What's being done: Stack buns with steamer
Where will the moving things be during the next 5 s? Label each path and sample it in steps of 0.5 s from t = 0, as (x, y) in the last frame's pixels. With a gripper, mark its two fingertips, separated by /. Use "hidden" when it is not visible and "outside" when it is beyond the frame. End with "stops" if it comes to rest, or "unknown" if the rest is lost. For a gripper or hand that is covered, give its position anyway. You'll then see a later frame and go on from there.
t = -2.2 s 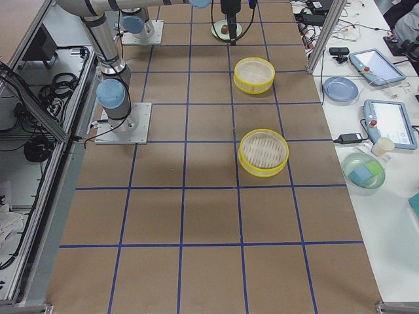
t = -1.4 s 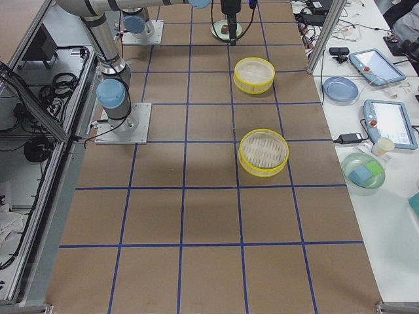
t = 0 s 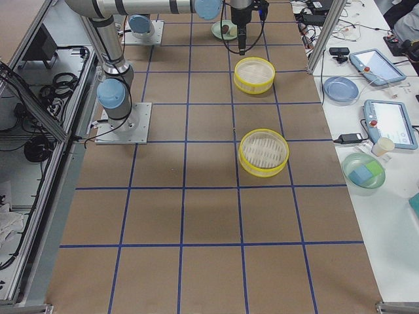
yellow steamer basket: (263, 152) (263, 152) (263, 152) (263, 152) (263, 152) (263, 152) (263, 152) (263, 151) (264, 145) (266, 130) (267, 95)
white bun: hidden hidden hidden hidden (252, 26) (256, 41) (255, 54) (252, 63) (248, 68) (245, 71) hidden
robot's left gripper: (233, 15)/(233, 22) (234, 24)/(233, 31) (233, 30)/(232, 34) (239, 26)/(239, 27) (252, 26)/(253, 27) (258, 42)/(259, 42) (254, 57)/(256, 57) (251, 62)/(256, 62) (251, 50)/(263, 52) (250, 23)/(258, 28) (238, 19)/(241, 26)
robot's right gripper: (242, 43)/(242, 55) (259, 72)/(260, 86) (272, 113)/(275, 129) (276, 145)/(279, 163) (273, 159)/(276, 177) (271, 163)/(274, 180) (270, 165)/(273, 179) (270, 170)/(271, 176) (271, 171)/(272, 172) (273, 148)/(273, 150) (273, 110)/(274, 112)

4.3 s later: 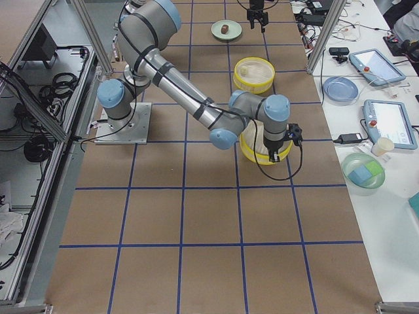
yellow steamer basket: (265, 141) (267, 105) (266, 78) (261, 67) (256, 65) (255, 67) (256, 68) (257, 68) (258, 68) stops
robot's left gripper: (253, 30)/(262, 33) (241, 18)/(246, 25) (232, 20)/(231, 27) (230, 22)/(228, 27) (228, 27)/(225, 32) (225, 29)/(223, 33) (230, 28)/(230, 30) (236, 20)/(236, 22) (240, 15)/(240, 17) (244, 13)/(245, 15) (248, 13)/(249, 14)
robot's right gripper: (272, 158)/(272, 160) (274, 122)/(274, 124) (270, 84)/(270, 85) (260, 71)/(260, 72) (255, 77)/(255, 78) (253, 78)/(253, 79) (255, 77)/(255, 78) stops

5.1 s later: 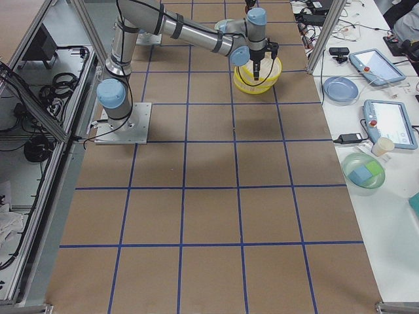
yellow steamer basket: (260, 69) (258, 68) (257, 67) (255, 65) stops
robot's right gripper: (257, 75)/(256, 81) (255, 79)/(255, 80) (256, 74)/(256, 75) (255, 68)/(255, 69) (253, 72)/(253, 73) stops

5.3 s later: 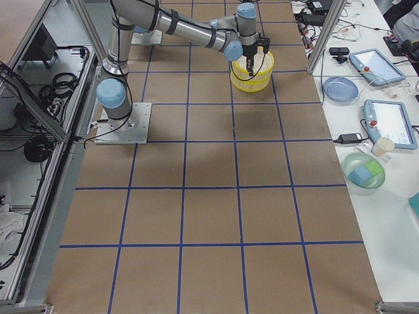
brown bun: hidden hidden hidden hidden (266, 17) (262, 31) (258, 44) (257, 50) (263, 61) stops
robot's left gripper: (246, 16)/(247, 18) (246, 17)/(247, 18) (247, 16)/(248, 17) (252, 13)/(254, 14) (263, 18)/(265, 18) (264, 34)/(267, 33) (256, 48)/(259, 47) (252, 50)/(260, 48) (250, 47)/(263, 43) (254, 33)/(267, 30) (251, 8)/(257, 11)
robot's right gripper: (251, 75)/(251, 76) (252, 74)/(251, 76) (254, 63)/(253, 73) (242, 48)/(241, 60) (217, 36)/(216, 48) stops

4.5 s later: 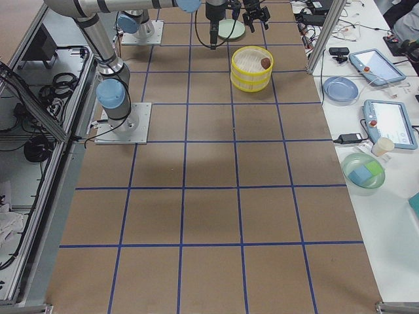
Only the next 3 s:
robot's left gripper: (254, 33)/(267, 31) (251, 8)/(258, 11) outside outside outside stops
robot's right gripper: (215, 38)/(214, 50) (215, 37)/(214, 49) (220, 35)/(221, 47) stops

